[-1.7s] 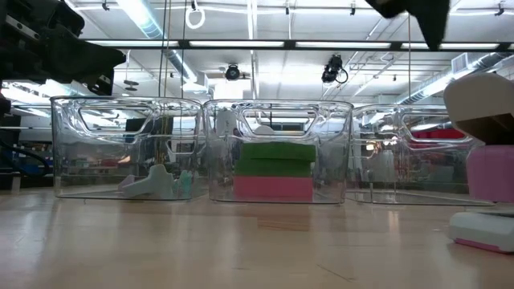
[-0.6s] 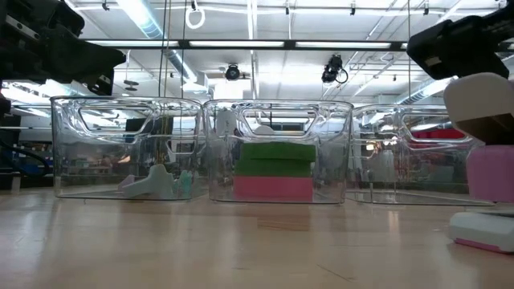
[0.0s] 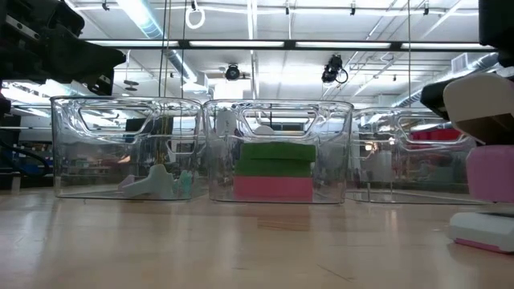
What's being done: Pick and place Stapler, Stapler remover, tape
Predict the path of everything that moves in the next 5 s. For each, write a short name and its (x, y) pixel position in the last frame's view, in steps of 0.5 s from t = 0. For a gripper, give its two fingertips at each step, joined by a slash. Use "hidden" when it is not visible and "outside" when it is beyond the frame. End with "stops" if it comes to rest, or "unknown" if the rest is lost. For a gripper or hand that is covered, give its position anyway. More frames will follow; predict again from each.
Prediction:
pink and white stapler: (488, 164) (492, 163) (495, 162) (500, 125) (501, 47) (475, 27) (435, 52) (394, 78) (377, 105) (375, 133) (374, 150)
robot's right gripper: outside/(504, 189) outside outside outside outside outside (408, 14)/(394, 29) (382, 75)/(379, 80) (385, 121)/(386, 123) (375, 142)/(379, 144) (374, 153)/(378, 154)

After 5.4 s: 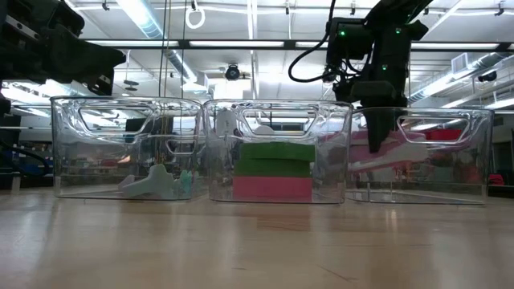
pink and white stapler: (374, 151) (385, 173) stops
robot's right gripper: (374, 153)/(378, 154) (373, 152)/(379, 155) (372, 135)/(377, 141) (379, 100)/(378, 112) (390, 56)/(378, 76) outside/(381, 27) outside/(413, 13) outside outside outside outside

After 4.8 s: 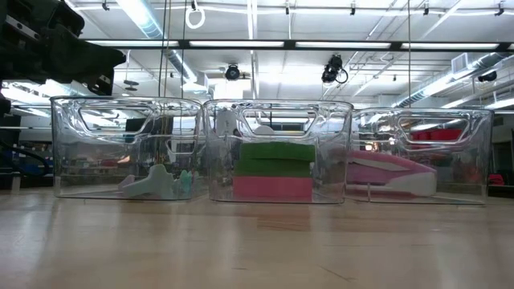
red stapler: hidden hidden hidden hidden hidden (500, 13) (477, 10) (424, 29) (393, 59) (404, 102) (411, 114)
clear plastic bin: (418, 156) (418, 156) (418, 156) (418, 156) (418, 156) (418, 156) (418, 156) (418, 156) (418, 156) (424, 156) (428, 156)
robot's right gripper: outside outside outside outside outside outside outside (424, 11)/(406, 32) (384, 54)/(380, 63) (401, 111)/(400, 116) (402, 119)/(404, 125)

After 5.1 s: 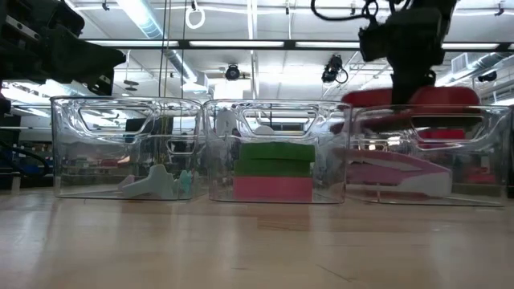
red stapler: (409, 110) (409, 92) (411, 90) (409, 89) (404, 88) (400, 87) (398, 86) (393, 85) (390, 84) (400, 84) (415, 85)
robot's right gripper: (397, 110)/(399, 117) (390, 88)/(394, 97) (399, 89)/(402, 97) (398, 88)/(399, 96) (392, 86)/(392, 93) (392, 86)/(391, 93) (390, 85)/(389, 92) (387, 83)/(386, 91) (383, 83)/(383, 90) (390, 86)/(392, 93) (398, 84)/(402, 93)

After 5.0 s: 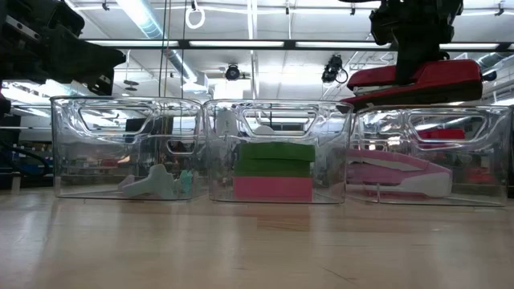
red stapler: (415, 85) (417, 103) (420, 120) (418, 133) (424, 169) (425, 177) stops
robot's right gripper: (398, 84)/(402, 93) (399, 106)/(405, 113) (401, 121)/(409, 126) (397, 132)/(404, 136) (398, 130)/(408, 137) (394, 117)/(404, 127) (383, 88)/(389, 101) (354, 68)/(354, 76) (343, 48)/(342, 49) (375, 51)/(375, 51) (401, 72)/(400, 72)

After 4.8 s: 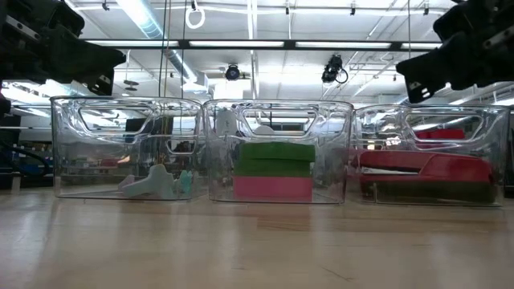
robot's right gripper: (397, 67)/(397, 67) (399, 67)/(399, 67) (405, 83)/(405, 83) (409, 69)/(409, 69) stops

